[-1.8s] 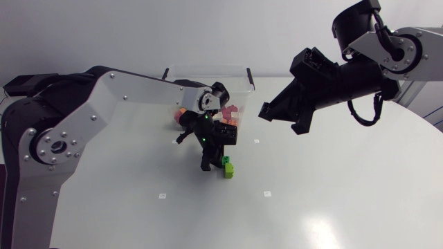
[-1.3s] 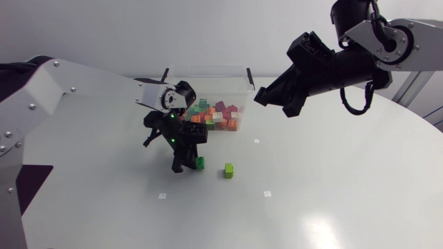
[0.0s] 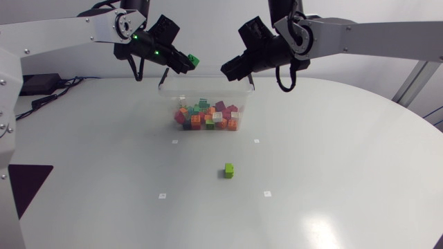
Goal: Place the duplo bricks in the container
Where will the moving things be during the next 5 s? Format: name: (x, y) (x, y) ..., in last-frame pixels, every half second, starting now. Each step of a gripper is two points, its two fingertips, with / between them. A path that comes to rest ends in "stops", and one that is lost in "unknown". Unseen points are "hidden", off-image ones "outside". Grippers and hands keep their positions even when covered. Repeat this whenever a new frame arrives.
green duplo brick: (192, 61) (192, 101) (190, 108) (188, 112) stops
dark navy duplo brick: (227, 69) (221, 71) (228, 95) (233, 110) (234, 111) (235, 111) (235, 111) hidden hidden hidden hidden
robot's left gripper: (189, 66)/(194, 70) (182, 66)/(195, 74) (173, 55)/(191, 68) (139, 58)/(163, 69) (122, 63)/(150, 75) (107, 78)/(139, 90) (103, 98)/(135, 109) (100, 103)/(133, 117) (99, 114)/(131, 128) (95, 118)/(128, 132) (89, 120)/(123, 134)
robot's right gripper: (225, 74)/(232, 70) (220, 74)/(226, 70) (215, 77)/(227, 70) (216, 84)/(235, 71) (228, 125)/(240, 102) (229, 160)/(235, 135) (233, 183)/(234, 158) (231, 180)/(230, 156) (230, 182)/(229, 158) (230, 184)/(229, 161) (228, 180)/(228, 164)

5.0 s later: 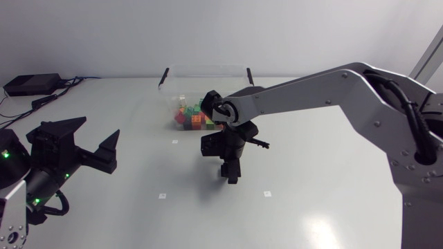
lime duplo brick: hidden hidden hidden (224, 120) (219, 81) hidden (224, 109) stops
robot's left gripper: (89, 120)/(123, 134) (84, 122)/(119, 136) (78, 129)/(116, 143) (73, 132)/(112, 146) (72, 134)/(111, 148) (70, 137)/(110, 150) (54, 140)/(97, 151) (49, 143)/(91, 149) (54, 149)/(94, 154) (57, 154)/(95, 156) (55, 154)/(93, 156)
robot's right gripper: (228, 180)/(228, 164) (228, 175)/(228, 166) (225, 155)/(226, 145) (221, 128)/(224, 118) (216, 72)/(222, 64) (211, 68)/(218, 62) (209, 71)/(226, 59) (234, 40)/(264, 24) (289, 41)/(328, 27) (352, 61)/(399, 54) (379, 91)/(430, 89)

